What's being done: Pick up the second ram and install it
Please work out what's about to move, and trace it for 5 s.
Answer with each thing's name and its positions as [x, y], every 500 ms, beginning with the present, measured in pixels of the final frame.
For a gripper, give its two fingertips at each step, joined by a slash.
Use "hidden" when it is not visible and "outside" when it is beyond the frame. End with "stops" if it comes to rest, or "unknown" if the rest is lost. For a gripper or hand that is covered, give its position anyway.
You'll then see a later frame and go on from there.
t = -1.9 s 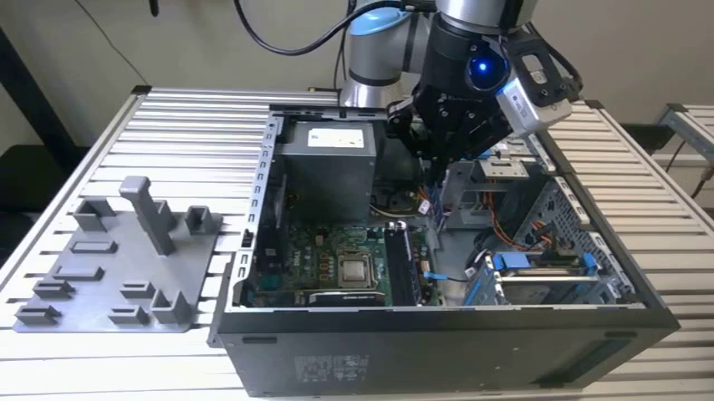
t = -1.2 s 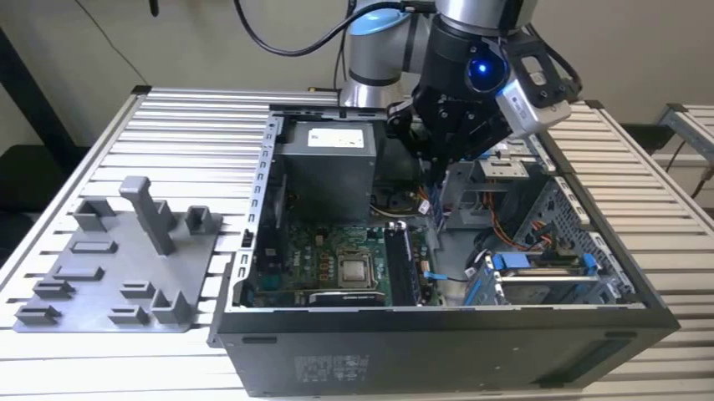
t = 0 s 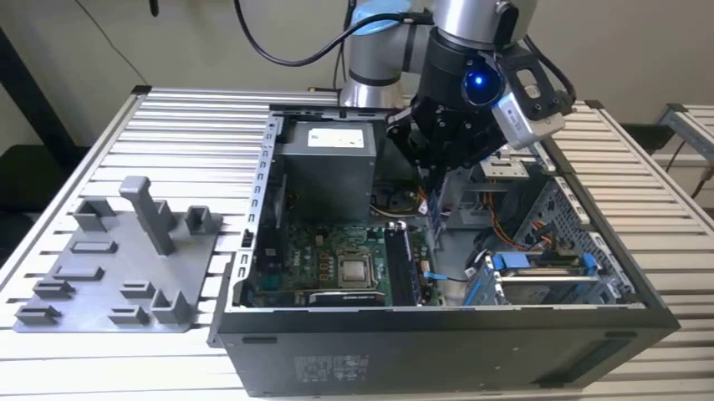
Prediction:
RAM stick: [434, 217] [433, 221] [430, 226] [425, 230] [420, 235] [417, 240] [416, 243] [414, 247] [412, 251] [410, 254] [408, 256]
gripper: [433, 188]/[430, 188] [432, 191]/[429, 191] [429, 196]/[425, 196] [424, 201]/[421, 201] [419, 207]/[416, 207] [418, 212]/[415, 212] [416, 218]/[413, 218] [415, 222]/[412, 222] [412, 227]/[409, 227] [409, 231]/[406, 231] [406, 236]/[404, 235]

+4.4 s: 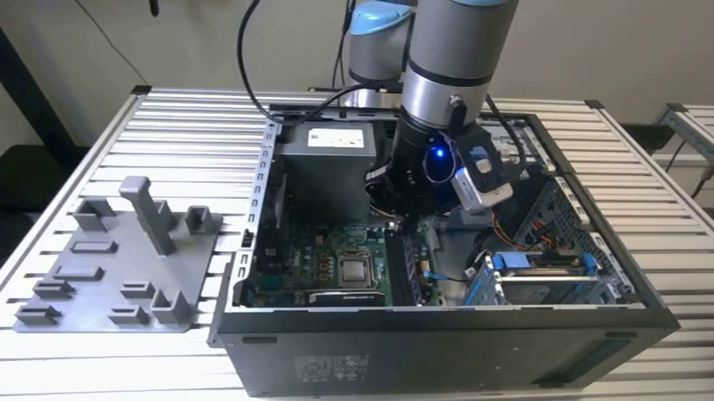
RAM stick: [411, 254] [408, 256] [406, 258] [403, 260] [401, 262] stops
gripper: [410, 230]/[407, 230] [407, 235]/[404, 235] [405, 239]/[402, 239] [404, 243]/[401, 243] [401, 247]/[398, 247] [400, 250]/[397, 250] stops

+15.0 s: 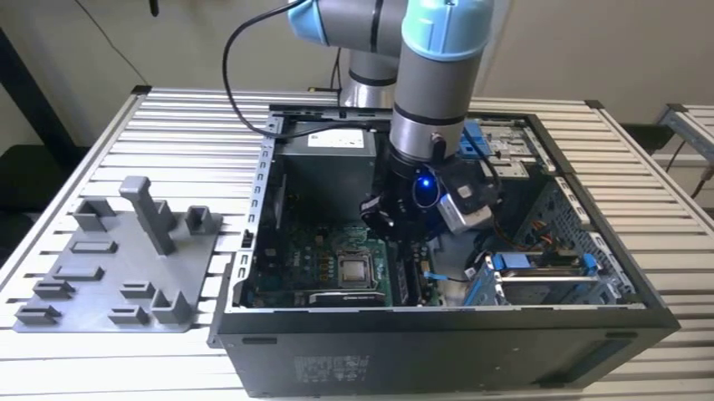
gripper: [404, 257]/[401, 257] [404, 257]/[401, 257] [404, 257]/[401, 257] [403, 257]/[401, 257] [403, 258]/[401, 258] [403, 258]/[401, 258] [405, 258]/[399, 258] [408, 253]/[399, 253] [410, 244]/[401, 244] stops

